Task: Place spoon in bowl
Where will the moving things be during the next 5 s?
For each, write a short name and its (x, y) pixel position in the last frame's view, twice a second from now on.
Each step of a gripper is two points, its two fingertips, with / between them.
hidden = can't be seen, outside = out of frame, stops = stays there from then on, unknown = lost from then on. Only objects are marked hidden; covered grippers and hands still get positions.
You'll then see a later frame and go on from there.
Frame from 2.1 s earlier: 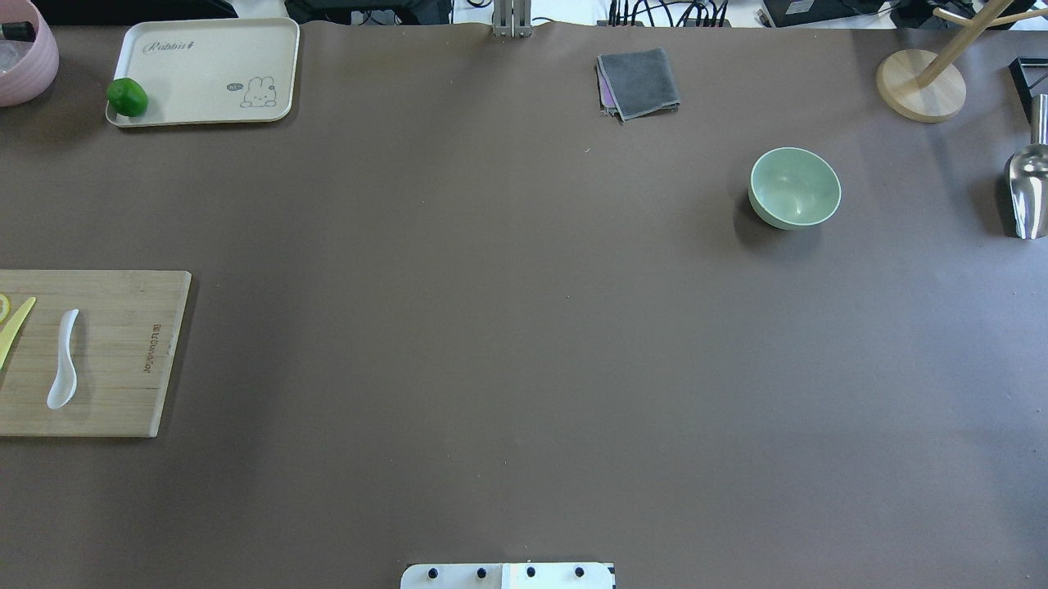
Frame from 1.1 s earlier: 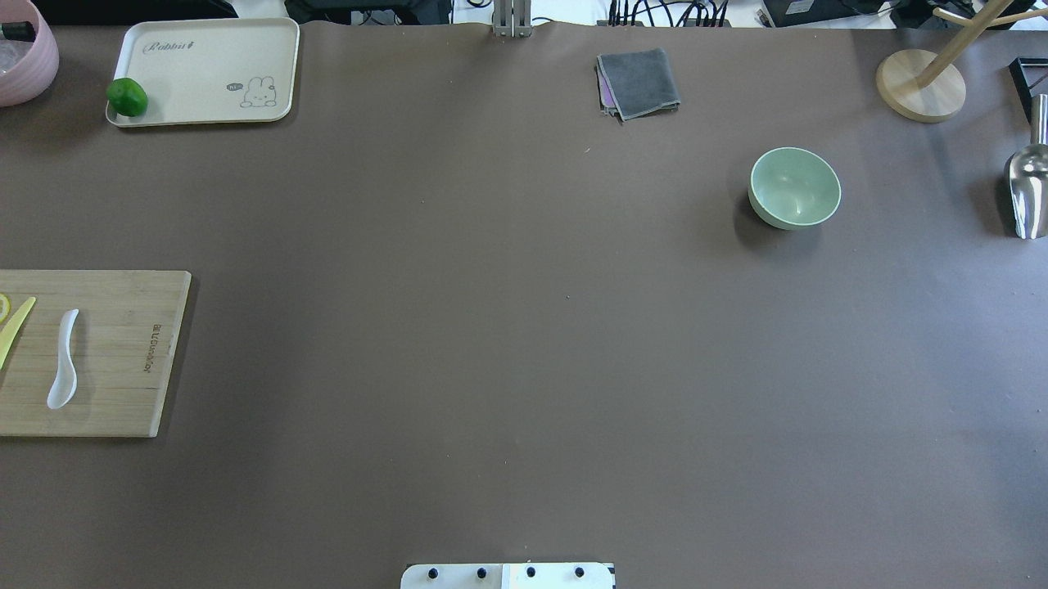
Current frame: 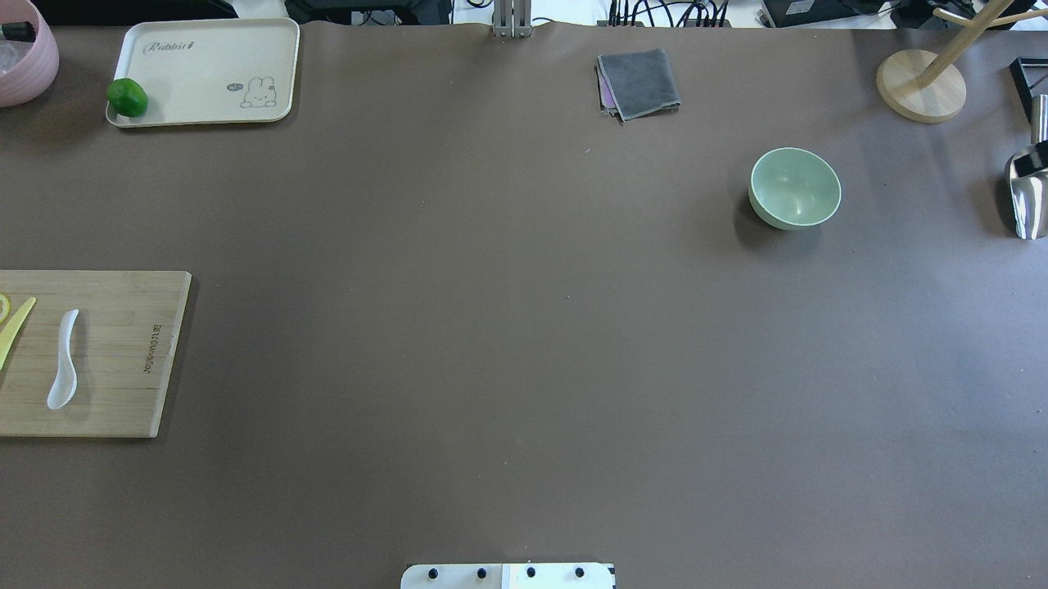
light green bowl: (796, 188) (796, 188) (794, 187) (778, 185) (701, 182) (549, 240) (474, 305) stops
robot's left gripper: outside outside outside outside outside outside outside outside outside (8, 302)/(64, 287) (48, 321)/(84, 313)
robot's right gripper: (1018, 170)/outside (866, 186)/(923, 186) (816, 193)/(865, 200) (814, 204)/(820, 205) (738, 192)/(741, 193) (567, 267)/(570, 268) (513, 319)/(519, 322) (525, 244)/(575, 264) (703, 131)/(767, 141) (926, 110)/(988, 112) (989, 123)/outside

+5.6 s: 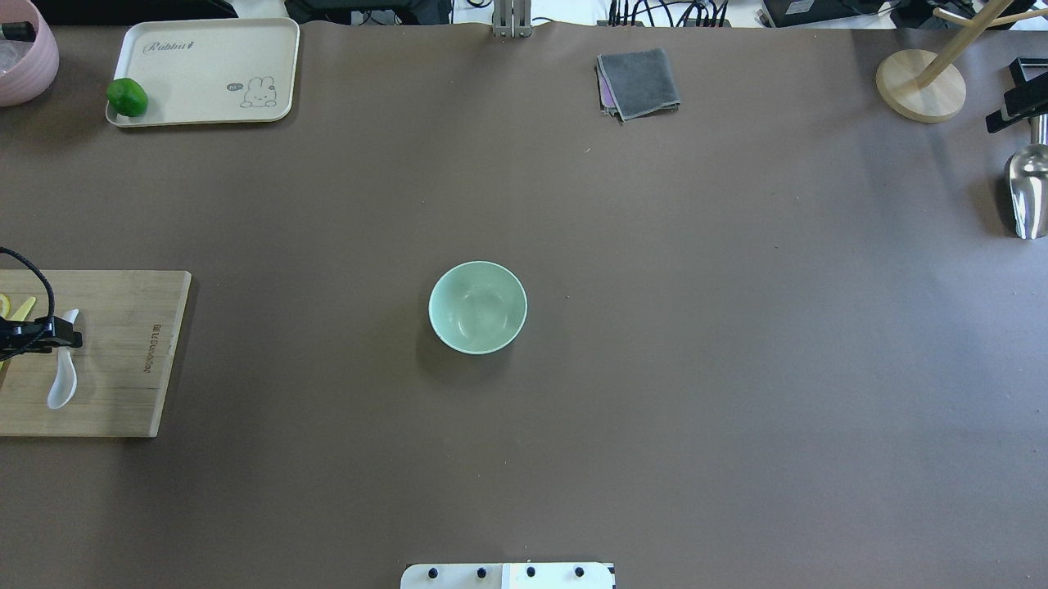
white soup spoon: (64, 363) (76, 356) (135, 321) (292, 282) (417, 281) (441, 290) (465, 298) (475, 301) stops
robot's left gripper: (57, 328)/(88, 322) (72, 326)/(82, 324) (130, 288)/(139, 286) (293, 226)/(302, 222) (444, 250)/(453, 245) (461, 272)/(486, 260) (355, 223)/(415, 205) (63, 176)/(132, 185) outside outside outside
robot's right gripper: (991, 125)/outside (991, 126)/outside (1004, 144)/outside outside outside outside outside outside outside outside outside

